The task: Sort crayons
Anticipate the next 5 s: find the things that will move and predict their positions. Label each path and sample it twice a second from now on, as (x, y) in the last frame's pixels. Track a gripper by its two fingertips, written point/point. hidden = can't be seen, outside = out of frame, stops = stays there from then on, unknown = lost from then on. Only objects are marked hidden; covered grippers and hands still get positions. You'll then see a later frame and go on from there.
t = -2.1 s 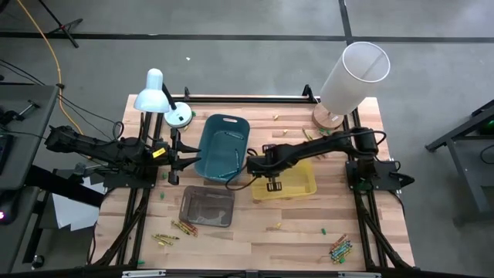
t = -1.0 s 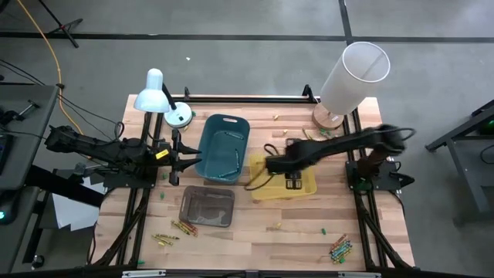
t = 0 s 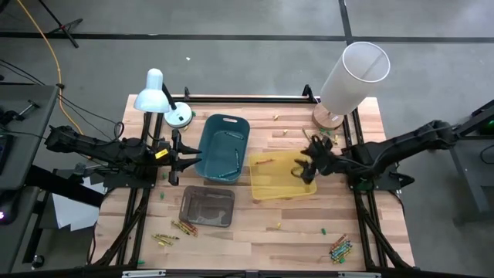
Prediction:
yellow plastic tray: (283, 175) (283, 175) (285, 177) (294, 188) (293, 188) (293, 188) (293, 188) (287, 191) (282, 193) stops
orange crayon: (264, 161) (264, 161) (266, 165) (279, 186) (300, 205) (301, 206) (301, 206) (295, 209) (289, 211) (285, 212) (285, 212)
robot's right gripper: (296, 159)/(301, 151) (320, 145)/(328, 142) (322, 156)/(330, 152) (321, 157)/(328, 152) (312, 153)/(319, 148) (334, 165)/(338, 161) (332, 176)/(332, 176) (331, 180)/(331, 180) (326, 193)/(326, 193) (302, 204)/(302, 204) (265, 188)/(265, 188)

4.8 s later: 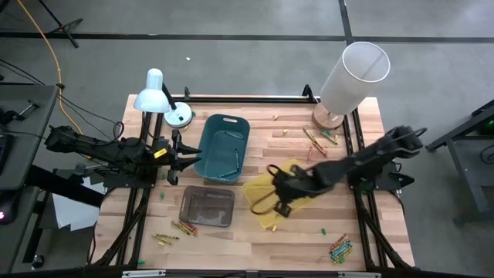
yellow plastic tray: (279, 194) (281, 195) (280, 183) (279, 177) stops
orange crayon: (285, 212) (285, 212) (278, 199) (273, 188) (273, 183) (273, 185) (273, 188) (273, 192) (275, 195) stops
robot's right gripper: (276, 193)/(276, 193) (255, 183)/(255, 183) (255, 164)/(255, 164) (264, 159)/(264, 159) (318, 152)/(318, 152) (325, 151)/(325, 151) (324, 150)/(330, 148) (318, 151)/(326, 149) (322, 156)/(328, 155) (325, 155)/(325, 155) (322, 149)/(323, 149)

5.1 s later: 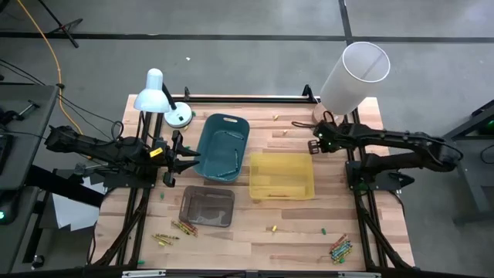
yellow crayon: hidden (289, 133) (281, 147) (276, 156) (272, 169) (269, 184) hidden hidden hidden hidden hidden
robot's right gripper: (322, 147)/(322, 147) (302, 139)/(302, 139) (282, 156)/(282, 156) (279, 158)/(279, 158) (270, 186)/(270, 186) (272, 183)/(272, 183) (284, 177)/(284, 176) (284, 180)/(285, 174) (274, 173)/(277, 164) (250, 160)/(253, 150) (248, 154)/(251, 145)

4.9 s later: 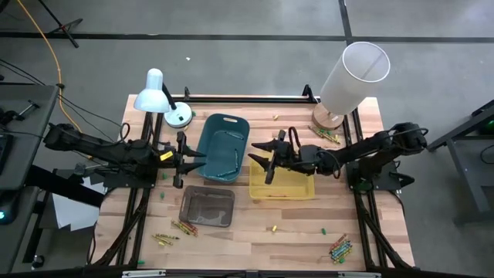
robot's left gripper: (207, 156)/(206, 163) (198, 188)/(193, 194) (192, 240)/(189, 246) (196, 240)/(196, 241) (207, 232)/(207, 232) (214, 223)/(214, 223) (199, 233)/(199, 233) (189, 226)/(188, 229) (193, 220)/(191, 226) stops

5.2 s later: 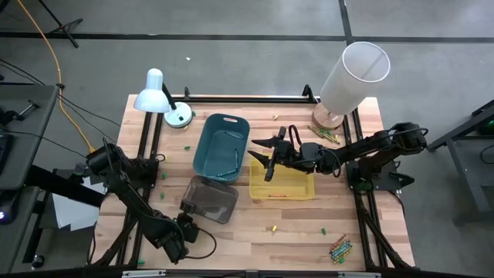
red crayon: hidden hidden hidden (221, 184) (224, 160) (224, 155) (225, 156) (225, 158) (228, 156) (245, 155) (262, 156)
robot's left gripper: (191, 223)/(190, 226) (190, 226)/(190, 226) (201, 205)/(201, 205) (224, 181)/(224, 181) (224, 163)/(224, 163) (225, 157)/(225, 157) (228, 160)/(228, 160) (228, 159)/(228, 159) (227, 157)/(227, 161) (214, 149)/(214, 158) (206, 145)/(207, 154)
robot's right gripper: (248, 151)/(251, 142) (248, 151)/(251, 142) (248, 151)/(251, 142) (248, 151)/(251, 142) (247, 161)/(248, 152) (230, 161)/(232, 151) (222, 163)/(223, 153) (222, 158)/(223, 156) (224, 158)/(224, 158) (245, 150)/(245, 150) (270, 165)/(270, 165)

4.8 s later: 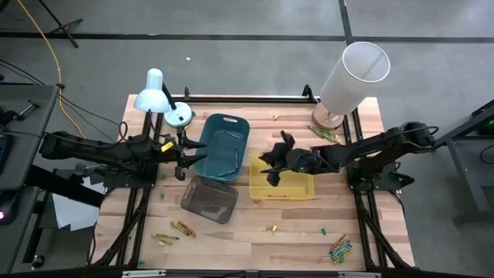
robot's left gripper: (207, 146)/(207, 155) (206, 144)/(206, 153) (206, 144)/(207, 153) (205, 145)/(205, 154) (204, 150)/(203, 159) (207, 149)/(207, 158) (208, 150)/(208, 159) (209, 184)/(208, 188) (214, 230)/(214, 230) (223, 226)/(223, 226) (229, 215)/(229, 215)
robot's right gripper: (261, 157)/(261, 157) (275, 170)/(275, 170) (273, 174)/(274, 171) (282, 166)/(285, 157) (256, 162)/(259, 152) (247, 155)/(249, 145) stops

